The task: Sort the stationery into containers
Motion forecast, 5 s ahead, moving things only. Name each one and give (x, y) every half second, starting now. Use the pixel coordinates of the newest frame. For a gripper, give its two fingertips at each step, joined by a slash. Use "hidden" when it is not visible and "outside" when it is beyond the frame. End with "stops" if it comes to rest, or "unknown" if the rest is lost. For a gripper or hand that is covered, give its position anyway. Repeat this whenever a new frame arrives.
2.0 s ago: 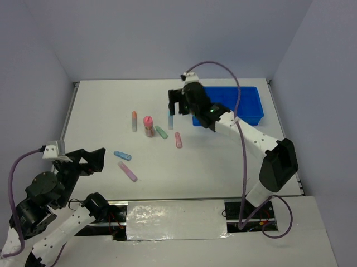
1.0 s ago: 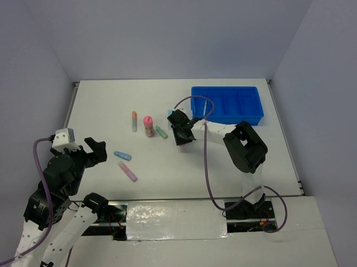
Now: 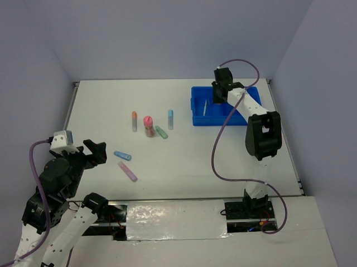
small green correction tape: (161, 132) (161, 132) hidden hidden (161, 132) (174, 113) hidden (213, 110) hidden (213, 110) (213, 110)
robot's left gripper: (83, 146)/(104, 142) (84, 146)/(105, 142) (84, 146)/(105, 142) (85, 145)/(106, 142) (85, 145)/(106, 142) (84, 145)/(105, 142) (86, 145)/(108, 142) (88, 145)/(109, 139) (107, 152)/(123, 141) (113, 154)/(125, 143) (117, 156)/(126, 147)
robot's right gripper: (216, 102)/(221, 102) (208, 103)/(220, 102) (159, 135)/(168, 129) (159, 137)/(166, 131) (165, 139)/(168, 136) (186, 108)/(190, 107) (215, 101)/(219, 101) (209, 104)/(220, 103) (180, 134)/(191, 130) (183, 142)/(194, 137) (183, 141)/(194, 137)

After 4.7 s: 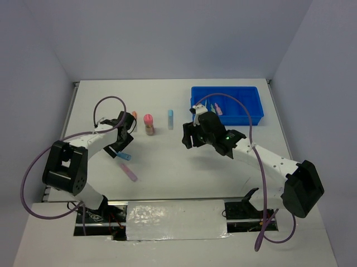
small blue correction tape: (123, 156) (126, 153) (133, 151) (140, 148) (143, 147) (165, 132) (197, 110) (217, 103) stops
robot's left gripper: (114, 155)/(125, 144) (118, 154)/(125, 148) (125, 151)/(128, 148) (137, 141)/(140, 138) (139, 141)/(141, 138) (130, 143)/(143, 131) (112, 138)/(131, 131) (94, 143)/(115, 139) stops
robot's right gripper: (183, 141)/(194, 137) (183, 141)/(194, 137) (175, 146)/(185, 142) (153, 149)/(159, 147) (141, 148)/(145, 146) (148, 146)/(149, 145) (207, 101)/(209, 101) (219, 97)/(221, 97) (202, 93)/(214, 93) (162, 115)/(178, 113) (166, 121)/(176, 119)

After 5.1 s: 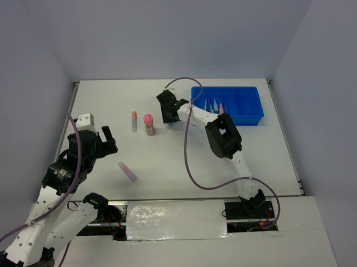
blue-capped highlighter: (170, 118) (167, 109) (207, 100) (234, 101) (235, 107) stops
orange-capped highlighter: (134, 121) (134, 121) (134, 121) (134, 121) (134, 121) (134, 121) (134, 121) (133, 120) (131, 117) (137, 119) (156, 122)
robot's left gripper: (92, 144)/(114, 140) (93, 144)/(114, 140) (93, 144)/(115, 140) (94, 143)/(115, 139) (94, 143)/(115, 139) (109, 141)/(128, 135) (122, 124)/(136, 120) (128, 126)/(132, 124) (121, 131)/(123, 130) (144, 128)/(145, 128) (151, 133)/(153, 133)
robot's right gripper: (167, 122)/(174, 120) (163, 124)/(166, 123) (224, 81)/(228, 81) (233, 99)/(237, 100) (218, 99)/(231, 101) (188, 117)/(201, 115) (184, 132)/(195, 127) (184, 132)/(195, 128) (181, 131)/(192, 127) (152, 126)/(163, 121) (145, 123)/(148, 123)

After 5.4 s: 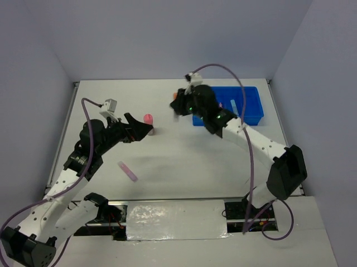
orange-capped highlighter: (176, 107) (234, 96) hidden hidden (227, 107) (227, 107) (227, 107) (227, 107) (227, 107) hidden (227, 107)
pink-purple highlighter: (128, 171) (128, 171) (128, 171) (128, 171) (129, 172) (135, 171) (143, 165) (146, 162) (172, 137) (218, 98) (233, 98)
robot's left gripper: (138, 126)/(151, 126) (119, 148)/(136, 143) (112, 157)/(128, 148) (112, 174)/(126, 163) (120, 167)/(125, 163) (129, 168)/(133, 166) (137, 155)/(140, 153) (140, 152)/(144, 149) (132, 145)/(146, 137) (110, 143)/(130, 141) (118, 149)/(136, 151)
robot's right gripper: (171, 104)/(175, 104) (233, 94)/(237, 94) (228, 98)/(241, 98) (191, 114)/(209, 108) (183, 133)/(199, 126) (167, 151)/(179, 144) (143, 161)/(153, 154) (140, 161)/(147, 157) (153, 147)/(155, 146) (217, 96)/(219, 96) (233, 98)/(235, 98)

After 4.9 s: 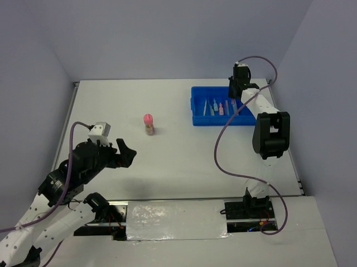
pink-purple highlighter: (233, 95) (232, 106) stops
pink-capped pencil tube: (149, 125) (149, 125) (149, 125) (149, 125) (149, 124) (153, 128) (212, 90) (244, 95) (249, 98) (253, 104) (250, 108)
robot's right gripper: (232, 95)/(235, 95) (226, 99)/(240, 99) (161, 123)/(175, 115) (148, 129)/(161, 120) (142, 123)/(152, 116) (146, 124)/(152, 119) (215, 81)/(224, 81) (243, 88)/(252, 89) (249, 90)/(257, 92) (252, 96)/(261, 98) (247, 93)/(264, 96)

